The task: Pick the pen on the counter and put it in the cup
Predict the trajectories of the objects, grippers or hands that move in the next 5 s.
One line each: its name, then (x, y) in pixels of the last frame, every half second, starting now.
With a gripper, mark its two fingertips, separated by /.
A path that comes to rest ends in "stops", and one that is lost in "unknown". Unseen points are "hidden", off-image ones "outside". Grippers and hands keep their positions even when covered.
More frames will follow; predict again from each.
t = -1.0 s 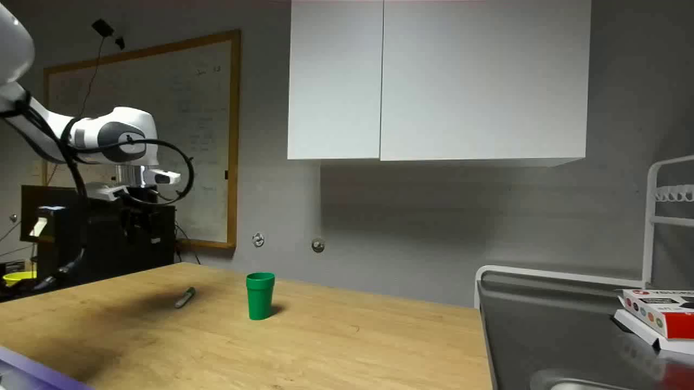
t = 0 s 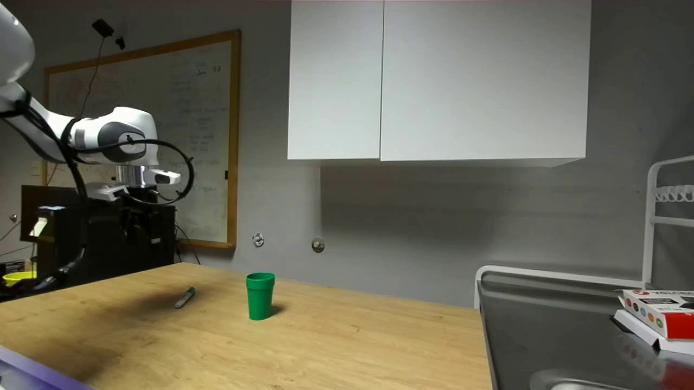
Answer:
marker pen with green cap: (184, 298) (184, 298) (184, 298) (184, 298) (184, 298) (184, 298) (184, 298) (186, 298) (190, 296) (205, 273) (219, 251)
gripper: (153, 251)/(133, 245) (167, 250)/(146, 246) (187, 251)/(159, 251) (186, 266)/(155, 268) (193, 289)/(161, 290) (199, 292)/(167, 294) (202, 295)/(170, 297) (198, 298)/(179, 299) (194, 298)/(188, 298) (210, 276)/(205, 277) (224, 252)/(219, 253)

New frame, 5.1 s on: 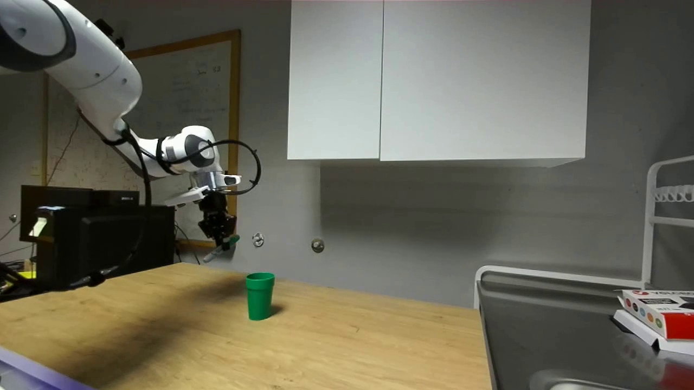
marker pen with green cap: (221, 248) (240, 240) (257, 243) (259, 248) (256, 250) (260, 240) (267, 236) (272, 244) (278, 255) (278, 262) (271, 268)
gripper: (226, 250)/(221, 250) (245, 239)/(242, 240) (260, 243)/(260, 243) (261, 253)/(263, 252) (254, 255)/(258, 255) (261, 240)/(264, 240) (269, 234)/(272, 235) (273, 244)/(275, 245) (280, 253)/(283, 254) (280, 263)/(282, 263) (274, 257)/(277, 258)

